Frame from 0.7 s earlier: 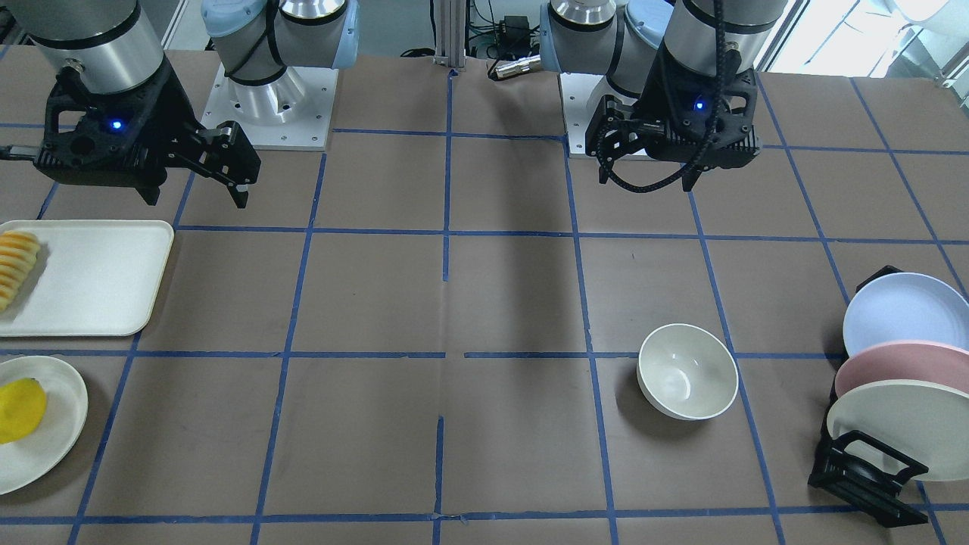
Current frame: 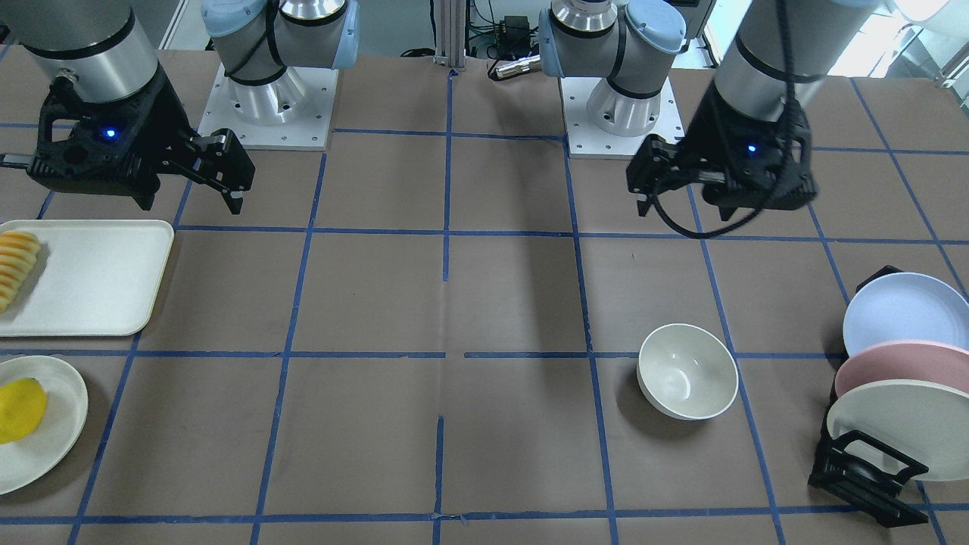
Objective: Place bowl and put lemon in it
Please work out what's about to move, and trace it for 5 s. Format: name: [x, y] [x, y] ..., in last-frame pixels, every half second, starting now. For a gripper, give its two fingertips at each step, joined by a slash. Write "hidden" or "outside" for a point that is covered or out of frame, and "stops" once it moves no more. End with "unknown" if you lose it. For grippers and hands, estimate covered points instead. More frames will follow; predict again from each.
white bowl: [687, 371] [687, 371] [687, 371] [687, 371] [687, 371] [670, 368] [609, 356] [547, 344] [480, 336] [448, 341] [446, 345]
yellow lemon: [17, 410] [17, 410] [17, 410] [17, 410] [17, 410] [15, 407] [10, 396] [4, 385] [4, 372] [76, 348] [177, 326]
robot's left gripper: [718, 215]/[643, 210] [794, 298]/[728, 294] [784, 354]/[729, 355] [756, 373]/[704, 373] [744, 376]/[696, 376] [721, 374]/[707, 374] [719, 369]/[719, 369] [649, 343]/[649, 343] [522, 343]/[522, 343] [483, 346]/[483, 346] [499, 353]/[493, 353]
robot's right gripper: [237, 211]/[155, 207] [220, 240]/[141, 233] [85, 300]/[6, 291] [22, 353]/outside [21, 392]/outside [35, 407]/outside [43, 406]/outside [13, 395]/outside [13, 361]/outside [89, 328]/[39, 322] [202, 303]/[153, 299]

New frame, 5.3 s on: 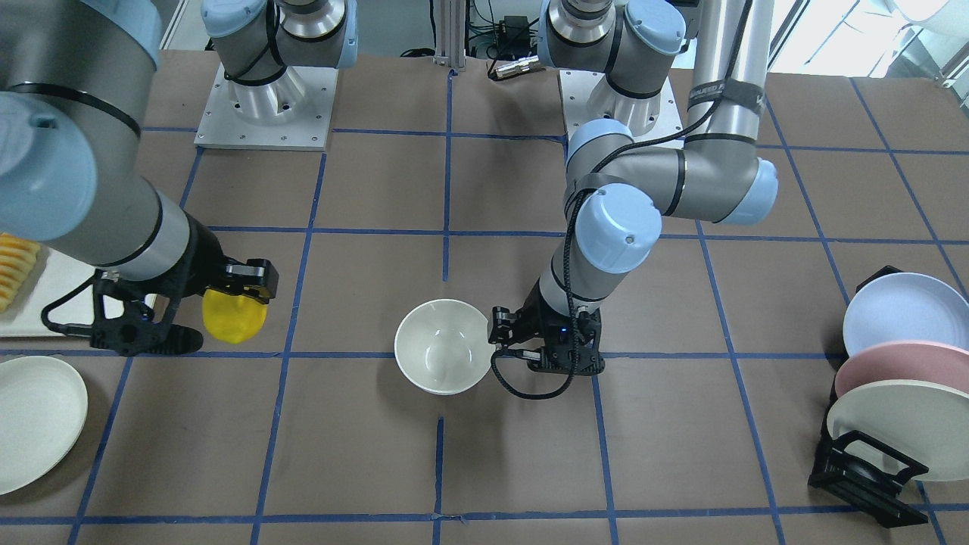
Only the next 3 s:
yellow lemon: [233, 313] [325, 331] [417, 349] [444, 355] stops
robot's left gripper: [542, 353]/[506, 350] [664, 306]/[602, 297] [697, 243]/[630, 233] [713, 212]/[641, 203] [705, 204]/[633, 199] stops
robot's right gripper: [267, 296]/[219, 292] [377, 311]/[332, 307] [450, 336]/[409, 333] [466, 339]/[428, 335] [467, 341]/[430, 339] [467, 343]/[428, 340] [467, 340]/[408, 336]

